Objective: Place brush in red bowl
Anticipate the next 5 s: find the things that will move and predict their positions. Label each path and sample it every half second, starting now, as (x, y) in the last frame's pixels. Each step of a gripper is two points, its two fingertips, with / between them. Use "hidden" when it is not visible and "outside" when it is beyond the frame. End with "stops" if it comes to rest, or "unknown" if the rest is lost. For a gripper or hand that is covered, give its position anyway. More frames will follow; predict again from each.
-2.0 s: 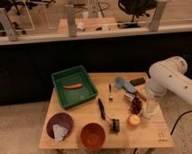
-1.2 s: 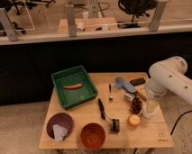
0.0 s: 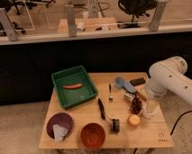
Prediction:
robot's right gripper: (148, 112)/(143, 90) (148, 112)/(143, 90) (144, 116)/(138, 94) (126, 126)/(119, 104) (123, 128)/(111, 107) (112, 126)/(103, 105) (108, 122)/(101, 102) (109, 121)/(103, 102) (107, 123)/(102, 103) (107, 123)/(102, 104) (106, 124)/(102, 106)

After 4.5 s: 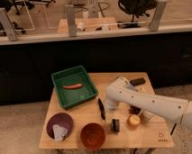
black-handled dish brush: (109, 117) (109, 116) (109, 116) (109, 116) (110, 116) (110, 117) (108, 117) (107, 112) (107, 111) (108, 109) (108, 119)
robot's right gripper: (107, 123)/(102, 104) (106, 124)/(102, 106) (107, 124)/(102, 106) (107, 124)/(103, 106) (108, 125)/(104, 107) (109, 127)/(106, 109) (109, 123)/(106, 112) (108, 118)/(107, 115) (108, 115)/(108, 114) (110, 112)/(110, 111) (111, 122)/(111, 120)

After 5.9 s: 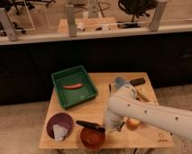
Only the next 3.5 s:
black-handled dish brush: (101, 126) (96, 132) (91, 138) (88, 140) (88, 140) (88, 138) stops
robot's right gripper: (105, 129)/(105, 128) (103, 139)/(102, 137) (95, 143)/(94, 141) (94, 143)/(93, 142) (95, 145)/(92, 139) (98, 150)/(88, 131) (99, 151)/(86, 128) (99, 149)/(87, 127)

